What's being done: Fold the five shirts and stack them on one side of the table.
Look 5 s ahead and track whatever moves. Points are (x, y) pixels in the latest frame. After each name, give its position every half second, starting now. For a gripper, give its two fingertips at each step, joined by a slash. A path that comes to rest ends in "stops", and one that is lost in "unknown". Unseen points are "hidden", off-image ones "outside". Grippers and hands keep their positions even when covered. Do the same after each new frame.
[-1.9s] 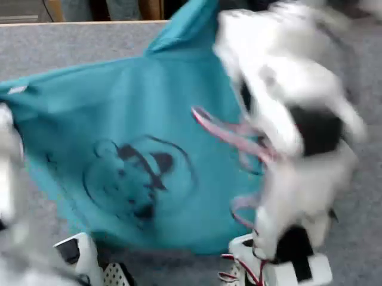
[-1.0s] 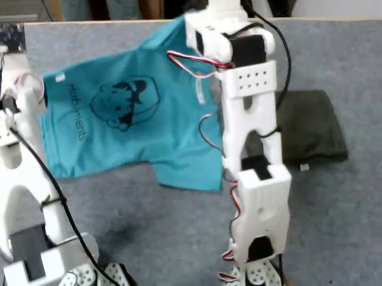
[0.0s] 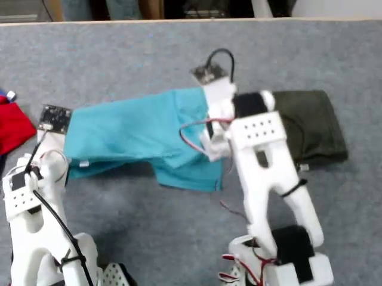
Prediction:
left gripper: (61, 167)/(66, 168) (60, 170)/(64, 171) (15, 164)/(30, 162) (31, 145)/(43, 142) (47, 125)/(56, 122) (48, 110)/(59, 106) (36, 105)/(51, 101) (46, 147)/(61, 144) (34, 154)/(48, 147) (35, 156)/(50, 150) (36, 157)/(50, 151)
right gripper: (213, 153)/(218, 151) (214, 173)/(219, 171) (214, 152)/(225, 148) (212, 129)/(221, 127) (210, 107)/(217, 106) (215, 86)/(224, 85) (221, 76)/(232, 73) (208, 154)/(218, 147) (186, 197)/(192, 187) (175, 194)/(181, 185) (177, 184)/(181, 179)

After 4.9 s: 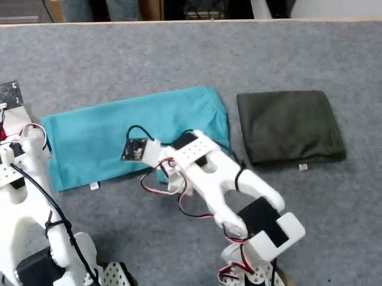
teal T-shirt: (143, 141) (139, 138) (136, 136) (134, 135) (133, 134) stops
right gripper: (177, 188)/(181, 183) (177, 169)/(182, 165) (177, 152)/(182, 149) (174, 142)/(179, 138) (171, 131)/(177, 128) (169, 125)/(175, 121) (170, 130)/(177, 126) (171, 136)/(179, 132) (174, 131)/(183, 126) (179, 109)/(188, 104) (193, 108)/(201, 104)

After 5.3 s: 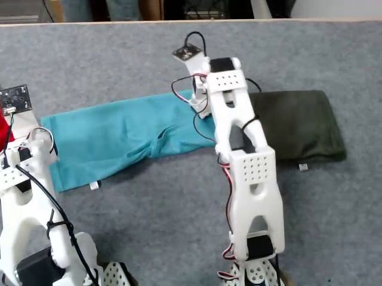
teal T-shirt: (131, 133) (133, 132) (133, 132) (132, 132) (128, 133) (117, 133) (121, 127) (144, 126) (154, 125) stops
left gripper: (42, 159)/(57, 153) (42, 159)/(57, 153) (41, 151)/(61, 144) (42, 153)/(60, 146) (45, 149)/(56, 144) (35, 130)/(40, 128) (70, 106)/(76, 106) (140, 105)/(146, 106) (128, 89)/(140, 89) (66, 66)/(87, 63) outside
right gripper: (204, 116)/(211, 113) (214, 104)/(221, 101) (204, 100)/(211, 97) (195, 109)/(202, 104) (196, 106)/(203, 102) (211, 88)/(219, 84) (271, 59)/(280, 56) (303, 59)/(311, 57) (275, 62)/(284, 60) (222, 66)/(231, 62) (141, 101)/(150, 96)

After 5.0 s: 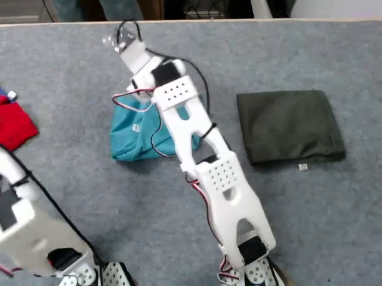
teal T-shirt: (156, 126) (156, 126) (157, 126) (157, 126) (158, 126) (160, 126) (163, 130) stops
left gripper: outside (13, 162)/(27, 154) (16, 164)/(29, 156) (18, 166)/(31, 158) (18, 168)/(30, 160) (15, 170)/(27, 163) (14, 171)/(25, 164) (14, 171)/(25, 164) (14, 171)/(25, 164) (13, 172)/(24, 164) (17, 169)/(28, 162)
right gripper: (141, 101)/(150, 96) (153, 120)/(158, 117) (161, 124)/(166, 121) (169, 128)/(174, 125) (181, 134)/(186, 131) (197, 142)/(202, 139) (204, 138)/(212, 133) (165, 119)/(173, 114) (169, 121)/(174, 117) (183, 128)/(188, 125) (204, 139)/(209, 136)

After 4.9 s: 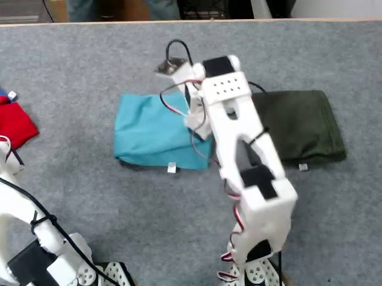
teal T-shirt: (164, 130) (164, 131) (164, 131) (163, 131) (163, 132) (164, 132) (165, 132) (164, 131) (162, 131) (165, 127) (210, 114)
left gripper: (12, 172)/(23, 164) (35, 156)/(48, 150) (103, 110)/(116, 106) (107, 102)/(119, 97) (108, 96)/(120, 89) (103, 94)/(115, 88) (98, 92)/(111, 87) (77, 98)/(89, 92) (53, 105)/(64, 98) (44, 108)/(56, 101) (33, 112)/(43, 104)
right gripper: (201, 138)/(206, 135) (214, 145)/(220, 142) (198, 136)/(204, 133) (196, 138)/(203, 134) (196, 140)/(203, 136) (201, 144)/(209, 142) (206, 149)/(216, 148) (194, 148)/(205, 145) (179, 145)/(190, 139) (183, 135)/(189, 131) (231, 110)/(238, 109)

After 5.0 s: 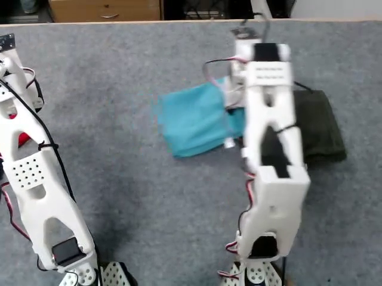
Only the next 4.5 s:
teal T-shirt: (210, 114) (267, 123) (291, 132) (291, 136) stops
left gripper: (33, 112)/(43, 104) (31, 113)/(41, 105) outside outside outside outside outside outside outside (36, 188)/(57, 177)
right gripper: (231, 110)/(238, 109) (295, 123)/(300, 124) (320, 121)/(326, 123) (292, 112)/(300, 114) (272, 114)/(282, 115) (263, 125)/(273, 126) (245, 130)/(254, 131) (206, 142)/(216, 140) (167, 154)/(177, 149) (136, 164)/(146, 157)

